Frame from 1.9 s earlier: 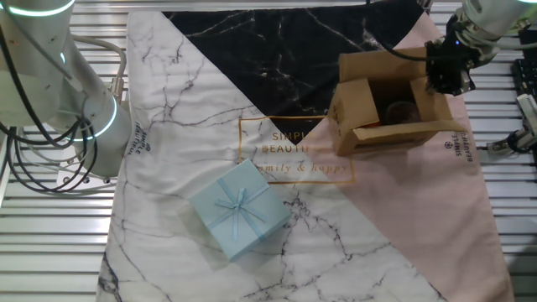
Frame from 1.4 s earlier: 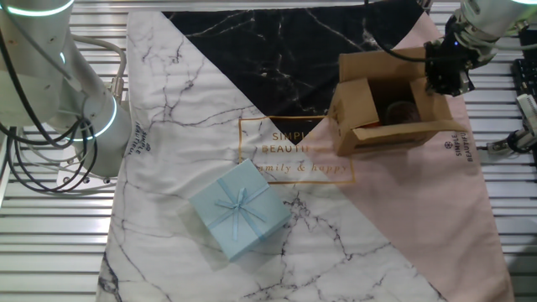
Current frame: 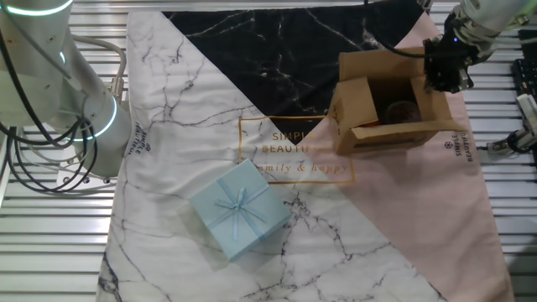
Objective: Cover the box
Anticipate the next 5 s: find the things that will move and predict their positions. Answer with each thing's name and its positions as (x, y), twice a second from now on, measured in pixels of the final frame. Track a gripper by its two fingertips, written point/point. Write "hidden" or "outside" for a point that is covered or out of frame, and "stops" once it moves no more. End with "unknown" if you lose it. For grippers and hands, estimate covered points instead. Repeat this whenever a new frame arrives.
gripper: (427, 87)/(427, 87) (423, 84)/(423, 84) (420, 68)/(420, 68) (412, 49)/(412, 49) (400, 44)/(400, 44) (392, 47)/(392, 47) (392, 48)/(392, 48) (392, 49)/(392, 49) (391, 52)/(391, 52) (391, 54)/(391, 54) (390, 57)/(390, 57)

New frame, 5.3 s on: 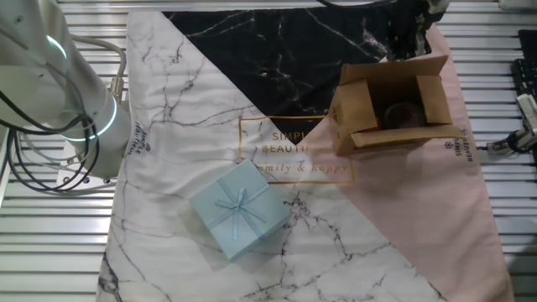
gripper: (391, 59)/(391, 59) (390, 66)/(390, 66) (390, 68)/(390, 68) (389, 66)/(389, 66) (390, 63)/(390, 63) (388, 65)/(388, 65) (371, 79)/(371, 79) (368, 86)/(368, 86) (367, 95)/(367, 95) (368, 102)/(368, 102) (364, 103)/(364, 103)

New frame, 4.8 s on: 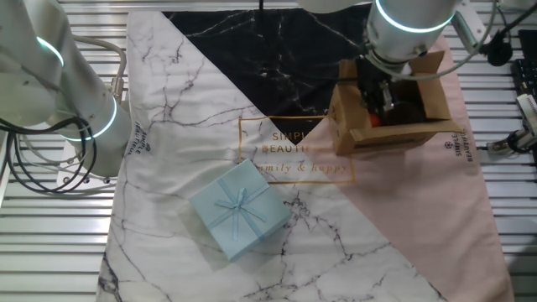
gripper: (365, 103)/(365, 103) (360, 104)/(360, 104) (360, 104)/(360, 104) (369, 103)/(369, 103) (387, 97)/(387, 97) (422, 81)/(422, 81) (435, 78)/(435, 78) (425, 90)/(425, 90) (422, 91)/(422, 91) (415, 69)/(415, 69) (408, 51)/(408, 51)

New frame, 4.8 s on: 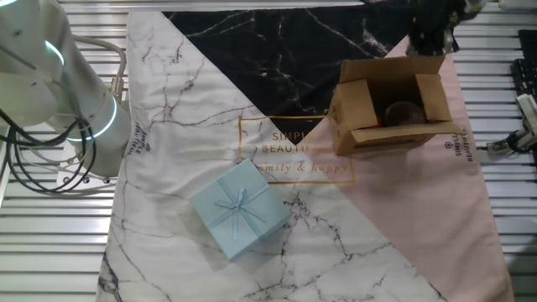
gripper: (410, 56)/(410, 56) (404, 50)/(404, 50) (393, 54)/(393, 54) (392, 55)/(392, 55) (392, 60)/(392, 60) (391, 67)/(391, 67) (391, 69)/(391, 69) (389, 72)/(389, 72) stops

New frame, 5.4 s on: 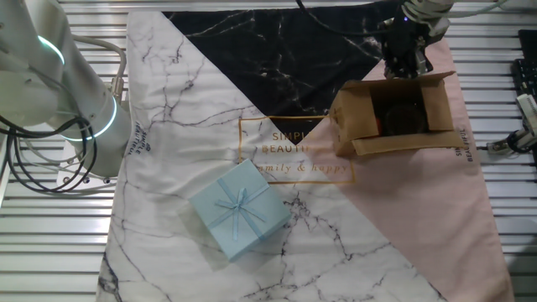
gripper: (389, 76)/(389, 76) (388, 73)/(388, 73) (390, 72)/(390, 72) (390, 74)/(390, 74) (389, 78)/(389, 78) (389, 80)/(389, 80) (387, 82)/(387, 82) (386, 86)/(386, 86) (384, 91)/(384, 91) (388, 90)/(388, 90) (386, 95)/(386, 95)

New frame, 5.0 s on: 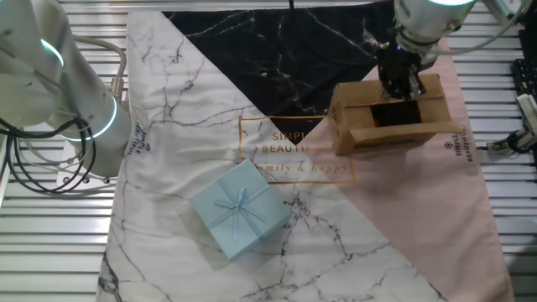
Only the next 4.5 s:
gripper: (385, 96)/(385, 96) (383, 96)/(383, 96) (383, 96)/(383, 96) (382, 96)/(382, 96) (382, 96)/(382, 96) (381, 95)/(381, 95) (383, 93)/(383, 93) (383, 93)/(383, 93) (387, 93)/(387, 93) (401, 93)/(401, 93)

